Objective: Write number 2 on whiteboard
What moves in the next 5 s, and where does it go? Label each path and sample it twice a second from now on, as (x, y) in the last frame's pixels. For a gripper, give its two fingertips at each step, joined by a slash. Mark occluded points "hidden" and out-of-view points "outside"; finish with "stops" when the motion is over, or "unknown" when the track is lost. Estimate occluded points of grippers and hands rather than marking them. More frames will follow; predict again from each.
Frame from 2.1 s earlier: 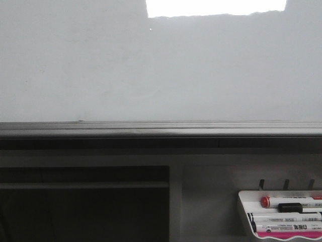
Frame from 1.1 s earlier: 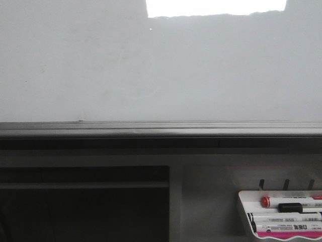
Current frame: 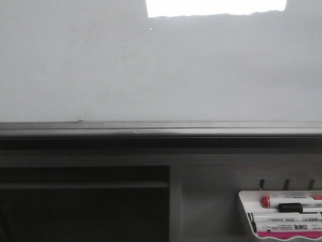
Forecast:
black marker with taped red pad: hidden hidden hidden hidden hidden hidden hidden hidden (60, 8) (75, 6) (78, 5)
left gripper: outside outside outside outside outside outside outside outside (43, 44)/(42, 18) (75, 37)/(74, 18) (82, 35)/(80, 18)

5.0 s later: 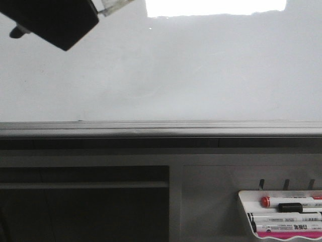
black marker with taped red pad: (78, 5) (77, 6) (78, 3) hidden hidden (269, 12) hidden (148, 16) (150, 38) (152, 61) (175, 53)
right gripper: outside outside outside outside outside (318, 19)/(305, 10) outside (176, 13)/(161, 9) (177, 34)/(161, 29) (178, 54)/(162, 49) (207, 44)/(191, 40)

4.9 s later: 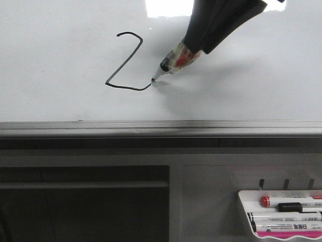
black marker with taped red pad: (179, 57) (160, 33) (133, 9) (129, 8) (128, 7) hidden hidden hidden hidden hidden hidden
left gripper: outside (41, 61)/(44, 34) (108, 50)/(98, 23) (115, 44)/(112, 23) (114, 39)/(113, 21) outside outside outside outside outside outside
right gripper: (206, 51)/(190, 46) (211, 17)/(196, 13) outside outside outside outside outside outside outside outside outside

